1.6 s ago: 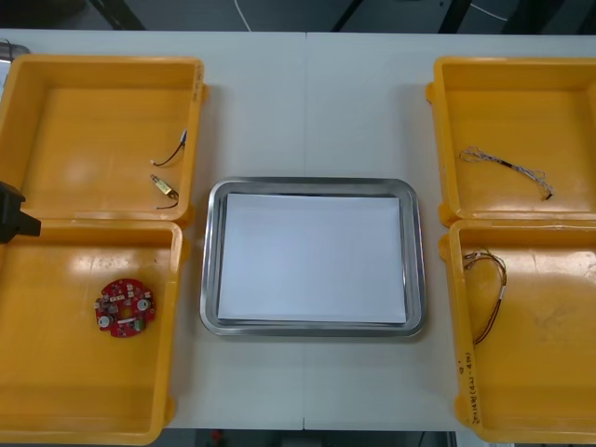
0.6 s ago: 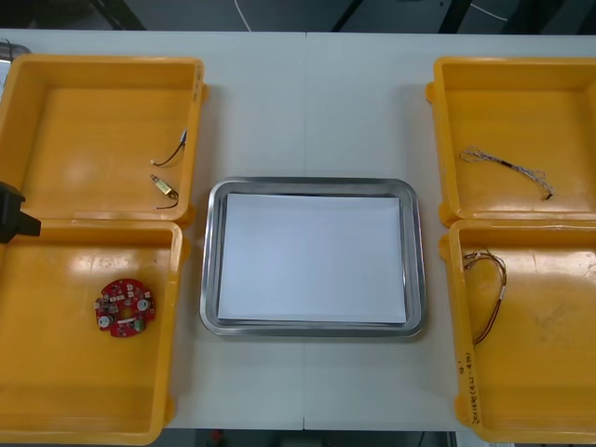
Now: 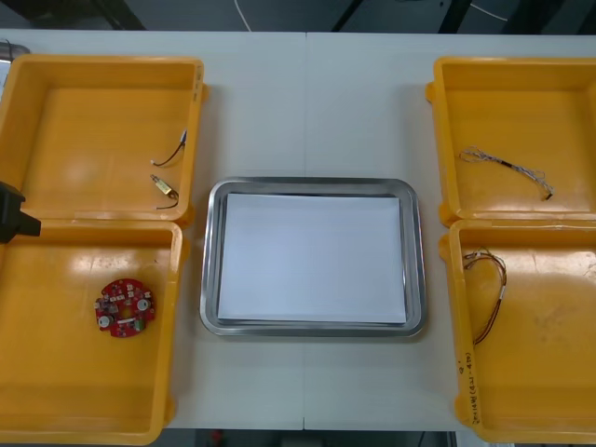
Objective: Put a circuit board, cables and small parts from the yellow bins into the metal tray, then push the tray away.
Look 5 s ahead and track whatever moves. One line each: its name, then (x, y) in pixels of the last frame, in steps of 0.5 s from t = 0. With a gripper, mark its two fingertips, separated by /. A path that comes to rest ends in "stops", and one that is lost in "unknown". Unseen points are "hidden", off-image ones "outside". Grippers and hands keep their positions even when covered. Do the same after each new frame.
robot's left gripper: (36, 232)/outside (36, 232)/outside (36, 232)/outside (36, 232)/outside (36, 232)/outside (35, 235)/outside (34, 246)/outside (38, 267)/(2, 272) (75, 274)/(43, 280) (104, 296)/(73, 301) (114, 317)/(84, 320)
robot's right gripper: outside outside outside outside outside outside outside outside (554, 265)/(590, 279) (535, 287)/(570, 302) (517, 287)/(550, 303)

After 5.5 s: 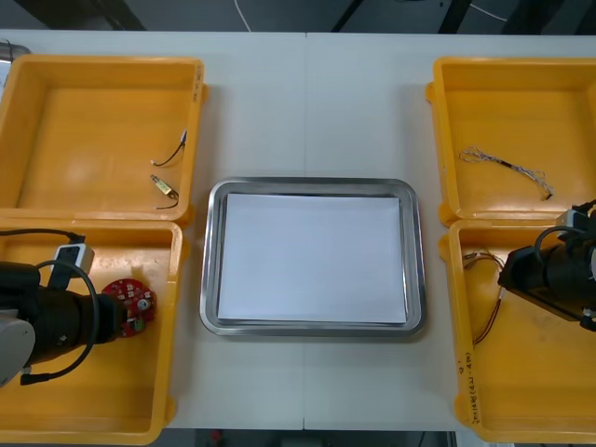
red round circuit board: (125, 307) (127, 307) (129, 306) (136, 315) (124, 314) (107, 290) (89, 266) (152, 241) (198, 259) (236, 272) (252, 279)
red, black and yellow cable: (489, 290) (489, 290) (489, 290) (489, 290) (488, 289) (521, 286) (553, 284) (592, 253) (591, 247) (589, 245) (586, 244)
robot's left gripper: (122, 316)/(93, 319) (127, 316)/(98, 318) (128, 316)/(99, 318) (121, 321)/(112, 322) (109, 320)/(99, 321) (74, 312)/(64, 313) (70, 273)/(60, 273) (134, 243)/(123, 241) (192, 264)/(181, 262) (223, 270)/(213, 268) (240, 282)/(231, 280)
robot's right gripper: (502, 282)/(531, 297) (490, 288)/(518, 303) (484, 292)/(511, 308) (481, 295)/(508, 311) (492, 304)/(493, 304) (519, 297)/(520, 298) (564, 286)/(565, 286) outside outside outside outside

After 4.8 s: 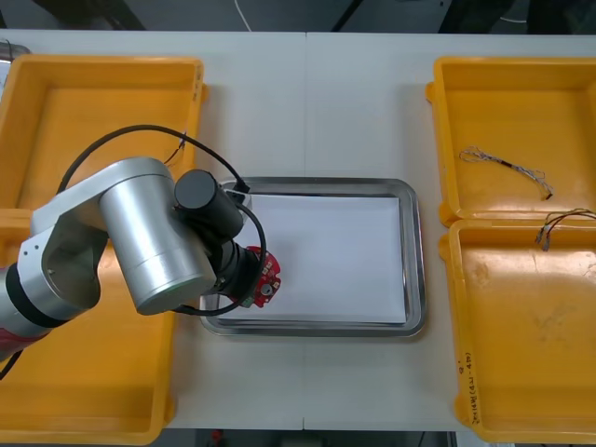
red, black and yellow cable: (587, 246) (585, 242) (587, 241) (586, 240) (566, 241) (526, 244) (458, 249) (400, 251) (377, 256) (367, 266) (356, 279)
robot's left gripper: (237, 277)/(228, 275) (242, 284)/(233, 281) (253, 287)/(225, 279) (254, 283)/(224, 278) (230, 247)/(197, 247) (167, 195)/(134, 203) (128, 167)/(96, 181) (127, 148)/(99, 165) (138, 159)/(112, 177) (151, 162)/(127, 179) (170, 170)/(147, 187)
robot's right gripper: outside outside outside outside outside (542, 238)/(543, 237) (470, 246)/(470, 245) (399, 238)/(399, 237) (370, 237)/(370, 236) (362, 253)/(362, 252) (351, 272)/(351, 271)

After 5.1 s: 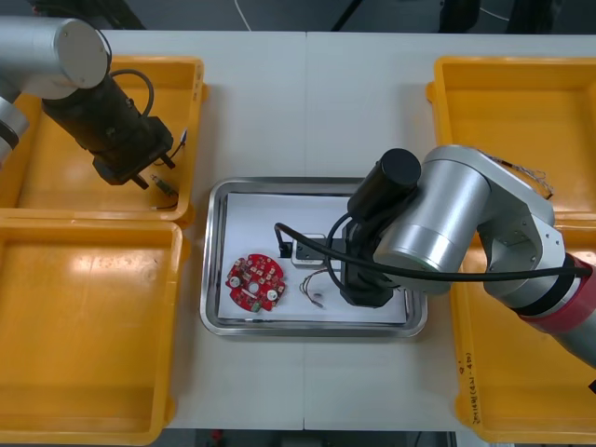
small brass part with black wire: (165, 190) (165, 190) (165, 190) (164, 190) (162, 191) (152, 180) (140, 160) (140, 144) (172, 156) (212, 187) (223, 198)
robot's left gripper: (173, 170)/(150, 187) (178, 181)/(155, 198) (179, 184)/(156, 200) (171, 192)/(165, 196) (171, 191)/(165, 196) (164, 182)/(158, 187) (143, 157)/(136, 162) (153, 143)/(144, 147) (186, 150)/(176, 152) (228, 181)/(219, 181) (247, 204)/(238, 204)
robot's right gripper: (349, 273)/(349, 272) (347, 278)/(347, 277) (351, 280)/(351, 278) (350, 294)/(351, 265) (353, 292)/(353, 261) (356, 292)/(356, 260) (373, 254)/(379, 219) (428, 195)/(442, 161) (492, 152)/(517, 122) (528, 144)/(557, 120) (539, 147)/(568, 127)

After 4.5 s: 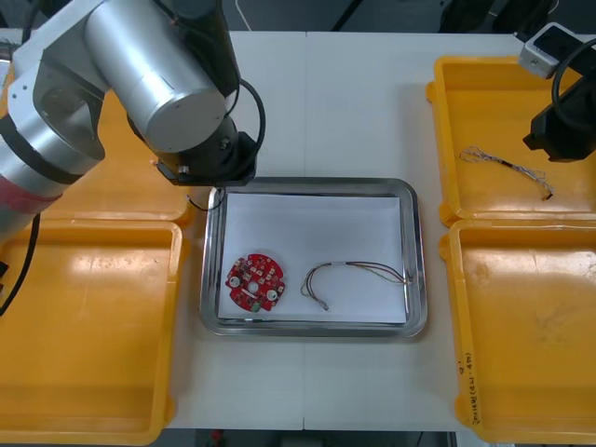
small brass part with black wire: (212, 187) (223, 198) (233, 208) (243, 219) stops
white and black twisted cable: (508, 169) (508, 169) (508, 169) (508, 169) (508, 169) (508, 169) (508, 169) (508, 169) (512, 163) (519, 152) (529, 138)
robot's left gripper: (228, 181)/(219, 181) (247, 204)/(238, 204) (250, 214)/(241, 214) (255, 219)/(239, 219) (262, 219)/(234, 217) (271, 195)/(240, 195) (227, 157)/(194, 162) (173, 133)/(140, 134) (155, 129)/(125, 125) (152, 130)/(126, 125) (149, 142)/(128, 134)
robot's right gripper: (528, 144)/(557, 120) (539, 147)/(568, 127) (542, 154)/(571, 137) (536, 155)/(563, 141) (538, 152)/(562, 137) (513, 166)/(534, 153) (504, 171)/(524, 156) (501, 176)/(520, 160) (509, 169)/(510, 169) (515, 157)/(516, 157) (537, 146)/(537, 145)

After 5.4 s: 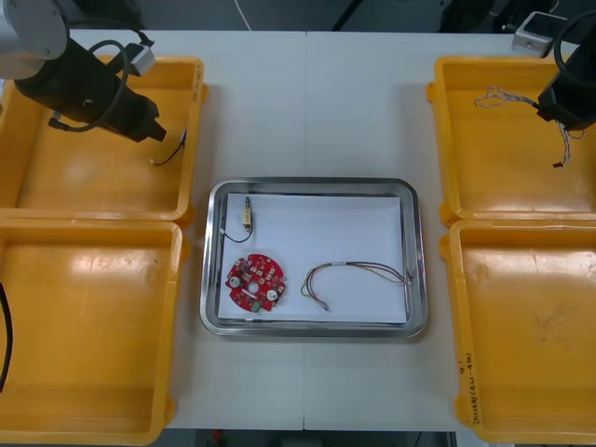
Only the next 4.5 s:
white and black twisted cable: (535, 117) (481, 134) (433, 155) (394, 181) (355, 207) (353, 221) stops
small silver part with black wire: (177, 147) (177, 147) (177, 147) (176, 146) (176, 144) (176, 145) (152, 142) (116, 148) (116, 153) (116, 153)
robot's left gripper: (164, 139)/(143, 131) (170, 149)/(151, 137) (181, 155)/(163, 142) (184, 159)/(167, 146) (178, 155)/(177, 154) (179, 155)/(179, 155) (154, 152)/(153, 152) (118, 160)/(118, 159) (124, 166)/(106, 153) (124, 161)/(105, 149)
robot's right gripper: (542, 118)/(542, 118) (512, 125)/(513, 125) (432, 157)/(432, 156) (393, 183)/(393, 182) (360, 198)/(360, 197) (355, 218)/(355, 213) (354, 235)/(354, 206) (358, 239)/(356, 209) (391, 223)/(395, 189) (453, 198)/(475, 172)

